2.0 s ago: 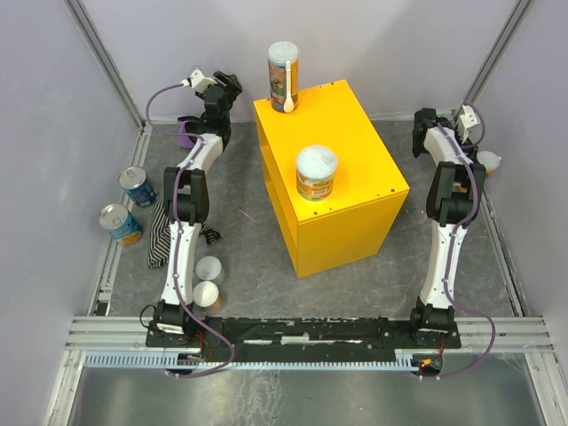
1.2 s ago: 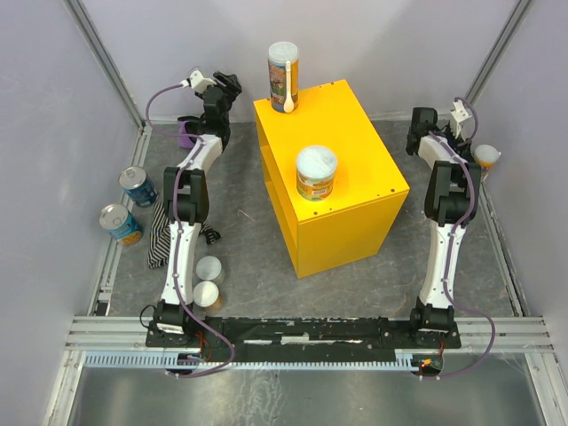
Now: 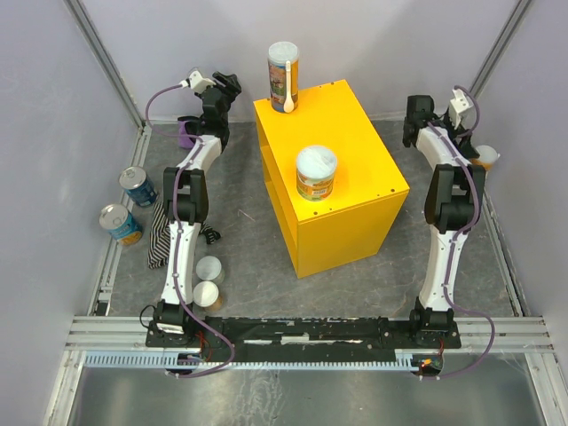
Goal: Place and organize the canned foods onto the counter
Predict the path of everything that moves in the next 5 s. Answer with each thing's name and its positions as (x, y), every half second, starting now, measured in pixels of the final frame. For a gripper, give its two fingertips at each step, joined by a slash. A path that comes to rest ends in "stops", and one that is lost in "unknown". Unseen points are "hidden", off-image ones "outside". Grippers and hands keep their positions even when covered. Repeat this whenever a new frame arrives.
robot's right gripper: (470, 136)/(481, 155) (481, 136)/(492, 151) (489, 133)/(500, 147) (483, 128)/(494, 142) (481, 118)/(492, 134) (442, 108)/(461, 112) (466, 124)/(487, 139) (469, 142)/(486, 161) (477, 148)/(492, 168) (480, 146)/(493, 167) (481, 151)/(492, 172)

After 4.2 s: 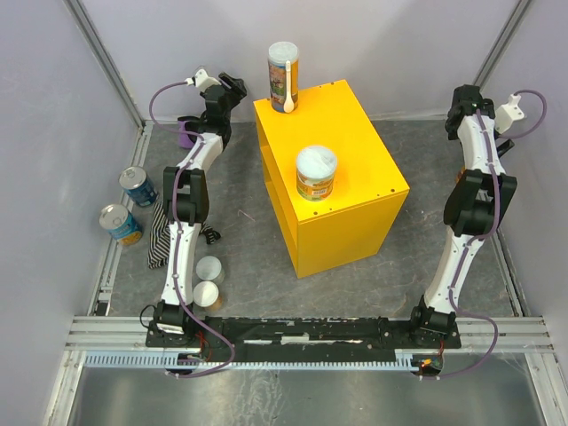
tall orange and blue can with white lid: (477, 167) (477, 166) (476, 165) (473, 161) (469, 156) (445, 152) (429, 151) (425, 133) (415, 111) (394, 92) (381, 80)
robot's left gripper: (229, 91)/(241, 81) (228, 84)/(240, 74) (229, 85)/(241, 75) (229, 85)/(241, 76) (229, 87)/(241, 77) (229, 96)/(241, 86) (220, 83)/(232, 72) (219, 89)/(231, 77) (216, 81)/(228, 68) (215, 73)/(227, 61) (215, 73)/(227, 61)
robot's right gripper: (479, 148)/(493, 168) (482, 146)/(494, 168) (482, 150)/(493, 171) (483, 152)/(492, 167) (475, 144)/(487, 159) (443, 136)/(459, 148) (425, 136)/(444, 145) (416, 130)/(436, 138) (418, 76)/(443, 82) (382, 59)/(410, 58) (372, 46)/(404, 42)

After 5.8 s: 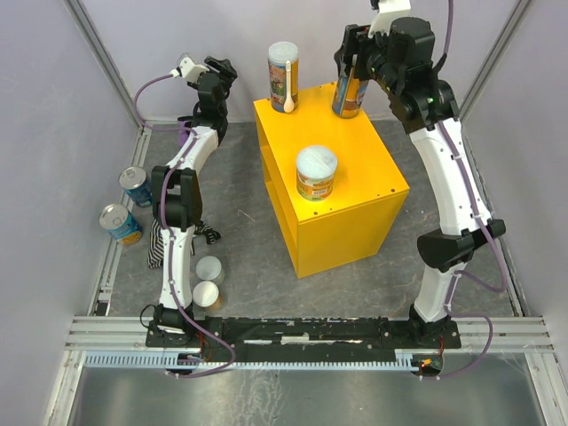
tall orange and blue can with white lid: (351, 84) (329, 78) stops
robot's left gripper: (215, 73)/(227, 61) (215, 73)/(226, 60) (216, 72)/(227, 59) (216, 74)/(227, 61) (210, 91)/(222, 77) (191, 81)/(204, 64) (186, 111)/(200, 93) (165, 123)/(180, 104) (156, 151)/(174, 132) (136, 180)/(154, 158) (127, 196)/(146, 173)
robot's right gripper: (337, 55)/(364, 50) (312, 53)/(338, 44) (306, 55)/(334, 45) (308, 55)/(343, 42) (334, 62)/(374, 50) (348, 75)/(390, 66) (307, 122)/(351, 103) (292, 146)/(334, 119) (254, 174)/(280, 146) (220, 247)/(236, 220) (213, 275)/(228, 252)

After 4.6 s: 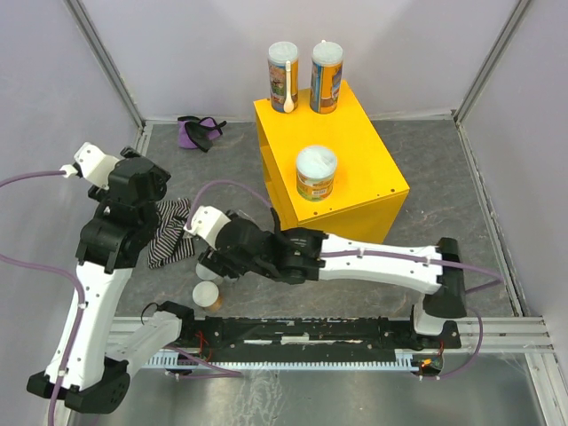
small pale green can with plastic lid: (210, 270) (210, 270) (210, 270) (210, 270) (210, 270) (216, 265) (217, 251) (218, 210) (256, 150) (330, 96) (364, 112)
robot's left gripper: (131, 187)/(150, 164) (126, 198)/(146, 175) (125, 201)/(145, 178) (125, 201)/(145, 178) (125, 201)/(144, 178) (127, 200)/(146, 177) (126, 195)/(145, 171) (128, 187)/(146, 163) (136, 178)/(154, 154) (143, 173)/(161, 150) (156, 167)/(175, 146)
robot's right gripper: (220, 262)/(235, 236) (209, 278)/(224, 256) (197, 276)/(214, 255) (202, 278)/(218, 258) (203, 276)/(218, 259) (205, 274)/(220, 256) (210, 259)/(225, 239) (200, 223)/(219, 200) (239, 152)/(268, 127) (313, 101)/(353, 83) (355, 111)/(390, 101)

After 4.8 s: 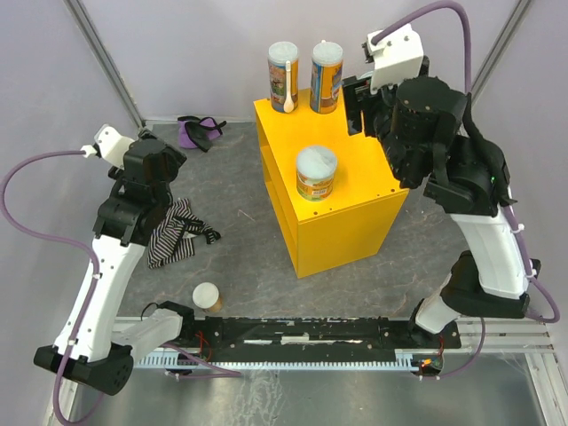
small pale green can with plastic lid: (366, 96) (361, 131) (362, 146) stops
robot's left gripper: (152, 169)/(170, 147) (160, 168)/(179, 148) (165, 168)/(183, 148) (164, 169)/(183, 148) (159, 171)/(178, 148) (138, 165)/(156, 139) (119, 190)/(131, 163) (121, 244)/(130, 218) (120, 252)/(127, 226) (107, 242)/(118, 217) (103, 237)/(115, 214)
robot's right gripper: (351, 96)/(390, 84) (347, 135)/(378, 126) (351, 147)/(380, 140) (349, 144)/(377, 138) (345, 144)/(380, 136) (354, 130)/(393, 122) (356, 122)/(395, 113) (355, 127)/(395, 115) (356, 133)/(396, 120) (362, 140)/(401, 126) (344, 143)/(382, 127)

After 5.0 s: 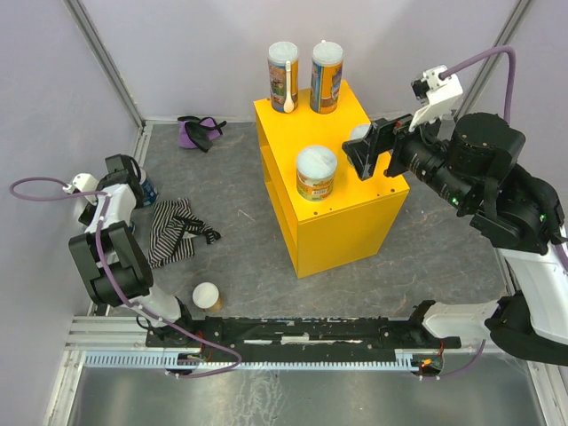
black and white striped cloth: (178, 233) (178, 233) (178, 233) (178, 233) (178, 233) (178, 233) (178, 233) (178, 233) (183, 233) (191, 233) (191, 233)
robot's left gripper: (103, 237)/(115, 213) (96, 236)/(110, 213) (95, 234)/(109, 212) (93, 232)/(109, 211) (91, 230)/(109, 210) (91, 230)/(110, 209) (95, 230)/(114, 209) (107, 231)/(127, 212) (121, 235)/(142, 217) (122, 237)/(144, 217) (124, 232)/(147, 212)
robot's right gripper: (344, 143)/(382, 127) (335, 153)/(371, 136) (319, 161)/(354, 142) (302, 167)/(335, 146) (294, 166)/(327, 144) (288, 167)/(321, 144) (286, 168)/(318, 145) (296, 168)/(329, 144) (298, 168)/(330, 144) (303, 169)/(336, 145) (311, 162)/(345, 139)

